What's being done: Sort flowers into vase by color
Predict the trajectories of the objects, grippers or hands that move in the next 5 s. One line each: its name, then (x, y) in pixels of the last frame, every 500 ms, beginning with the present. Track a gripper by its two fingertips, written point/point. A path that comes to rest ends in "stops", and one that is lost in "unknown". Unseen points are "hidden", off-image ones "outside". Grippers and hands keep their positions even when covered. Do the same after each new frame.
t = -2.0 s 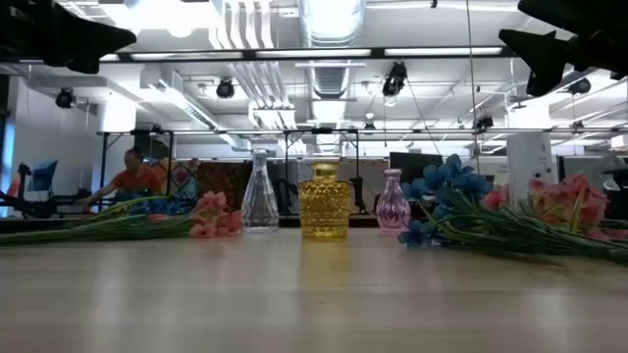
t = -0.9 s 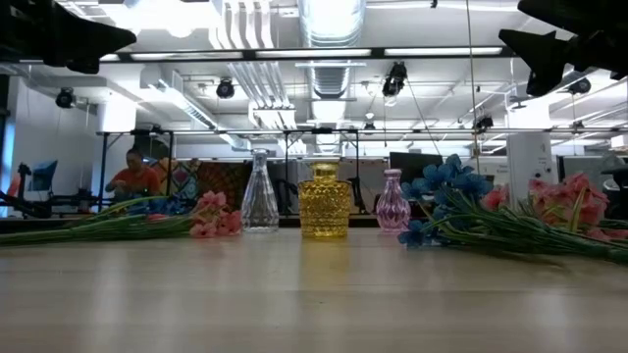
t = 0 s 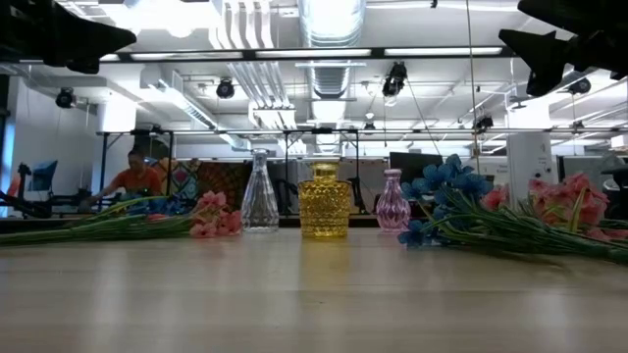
robot's left gripper: (132, 37)/(132, 37) (128, 24)/(128, 24) outside (148, 34)/(148, 34) (165, 71)/(165, 71) (115, 136)/(115, 136) (110, 140)/(110, 140) (151, 171)/(153, 171) (157, 203)/(165, 207) (154, 217)/(161, 224) (148, 227)/(155, 237)
robot's right gripper: (513, 22)/(497, 44) (513, 22)/(497, 44) (517, 5)/(500, 31) (483, 43)/(480, 65) (449, 48)/(452, 68) (426, 47)/(432, 65) (425, 51)/(433, 68) stops

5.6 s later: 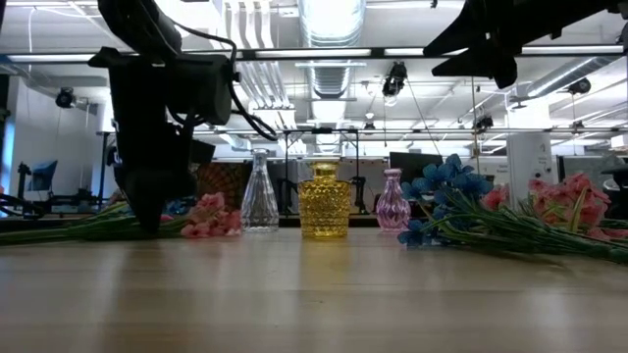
pink flower bunch: (153, 226) (157, 211) (173, 160) (229, 74) (274, 26) (308, 14) (330, 19) (329, 31) (322, 35) (320, 38) (318, 58)
robot's left gripper: (149, 234)/(149, 234) (159, 206)/(159, 206) (173, 145)/(173, 145) (246, 42)/(246, 42) outside outside outside outside outside outside (317, 11)/(317, 11)

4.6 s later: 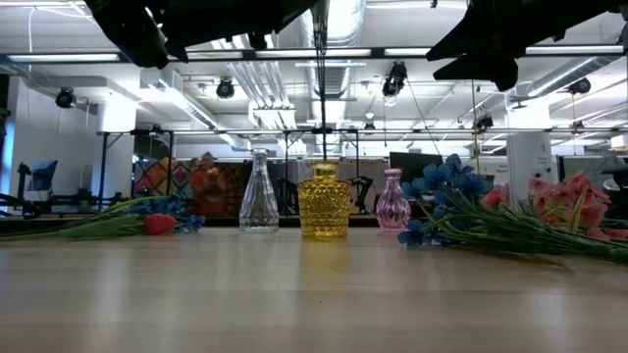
pink flower bunch: (320, 39) (317, 63) (315, 74) (313, 86) (312, 95) (310, 99) (309, 101) (309, 102) (301, 103) (294, 106) (291, 105)
robot's left gripper: outside (317, 12)/(317, 12) (313, 27)/(313, 27) (311, 40)/(311, 40) (312, 51)/(312, 51) (312, 57)/(312, 57) (311, 62)/(312, 60) (309, 75)/(312, 69) (291, 80)/(292, 74) (278, 95)/(279, 89) (263, 101)/(264, 95)

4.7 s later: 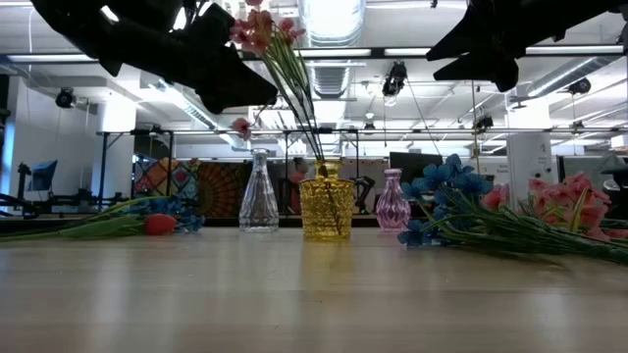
red tulip: (100, 228) (100, 228) (100, 228) (100, 228) (100, 228) (100, 228) (100, 228) (100, 228) (100, 228) (106, 229) (128, 190)
robot's left gripper: (275, 100)/(276, 94) (253, 91)/(254, 84) (217, 85)/(216, 77) (166, 109)/(166, 99) (160, 112)/(160, 100) (96, 169)/(100, 160) (56, 211)/(64, 209) (53, 225)/(62, 229) (45, 234)/(50, 238) (51, 242)/(52, 242) (79, 208)/(79, 208)
robot's right gripper: (428, 60)/(434, 76) (428, 60)/(434, 76) (428, 60)/(434, 76) (429, 55)/(432, 73) (428, 53)/(433, 76) (429, 57)/(434, 80) (427, 66)/(433, 88) stops

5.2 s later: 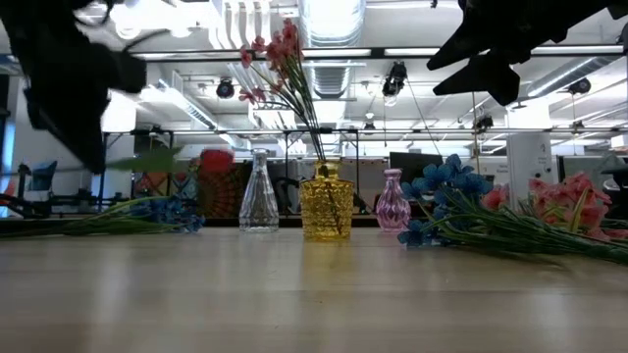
red tulip: (139, 164) (106, 16) hidden hidden (362, 3) (374, 4) (387, 8) (398, 16) (398, 26) (400, 32) (400, 41)
robot's left gripper: (98, 170)/(98, 170) outside outside outside outside outside (386, 9)/(386, 9) (404, 25)/(404, 25) (396, 42)/(396, 42) (407, 41)/(407, 41) (403, 49)/(403, 49)
robot's right gripper: (429, 69)/(434, 91) (428, 68)/(433, 88) (433, 40)/(435, 63) (443, 21)/(443, 44) (451, 13)/(449, 36) (457, 17)/(454, 40) (459, 24)/(456, 45) (465, 30)/(462, 49) (471, 24)/(466, 43) stops

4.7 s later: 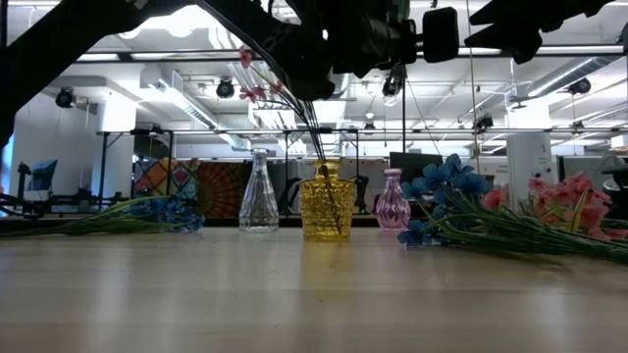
red tulip: (401, 35) (398, 44) (397, 47) (395, 50) (394, 53) (394, 55) (393, 59) (391, 81) (390, 106) stops
robot's left gripper: (406, 42)/(406, 42) (401, 53)/(401, 53) (399, 57)/(399, 57) (399, 61)/(399, 61) (398, 63)/(398, 63) (398, 65)/(398, 65) (397, 65)/(398, 65) (392, 66)/(401, 66) (393, 65)/(401, 65) (392, 64)/(401, 64) (387, 63)/(406, 64)

